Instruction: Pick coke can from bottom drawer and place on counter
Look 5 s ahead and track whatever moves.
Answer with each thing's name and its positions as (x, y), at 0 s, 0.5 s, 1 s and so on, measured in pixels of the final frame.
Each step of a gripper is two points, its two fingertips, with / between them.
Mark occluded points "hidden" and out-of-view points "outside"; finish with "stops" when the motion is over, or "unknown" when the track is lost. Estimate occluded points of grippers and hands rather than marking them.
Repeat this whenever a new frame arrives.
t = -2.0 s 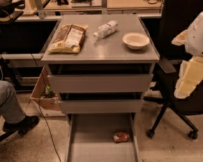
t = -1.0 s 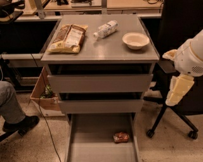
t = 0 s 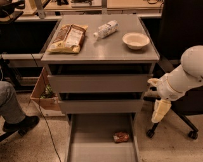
robot gripper: (154, 121)/(148, 81) (147, 128)/(144, 90) (136, 138)/(135, 103) (129, 142)/(128, 110) (126, 145)/(125, 115) (122, 144)/(122, 116) (118, 144)/(120, 118) (115, 146)/(117, 122) (113, 147)/(117, 124) (113, 147)/(117, 127) (114, 146)/(117, 130)

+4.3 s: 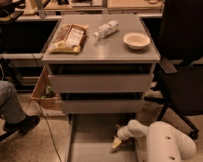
red coke can: (121, 137) (121, 138) (121, 139) (121, 139) (123, 137) (125, 133) (128, 127) (132, 120) (135, 109) (136, 88) (136, 78)
robot gripper: (113, 147)/(116, 126) (114, 146)/(117, 129) (115, 145)/(117, 132) (116, 143)/(118, 133) (117, 140)/(119, 130) (119, 137)/(122, 125) (122, 130)/(125, 119) (125, 124)/(129, 112) (128, 113)/(133, 99) (128, 94)/(134, 78) (128, 84)/(134, 68)

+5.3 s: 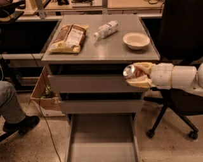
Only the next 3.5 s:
red coke can: (136, 75) (127, 57) (119, 40) (104, 38) (98, 41) (97, 44) (98, 45) (98, 46)
robot gripper: (127, 81)/(134, 64) (118, 62)/(125, 46) (109, 44)/(117, 27) (95, 41)/(102, 26) (89, 44)/(96, 30) (88, 49)/(96, 32) (89, 55)/(99, 30) (91, 58)/(102, 26)

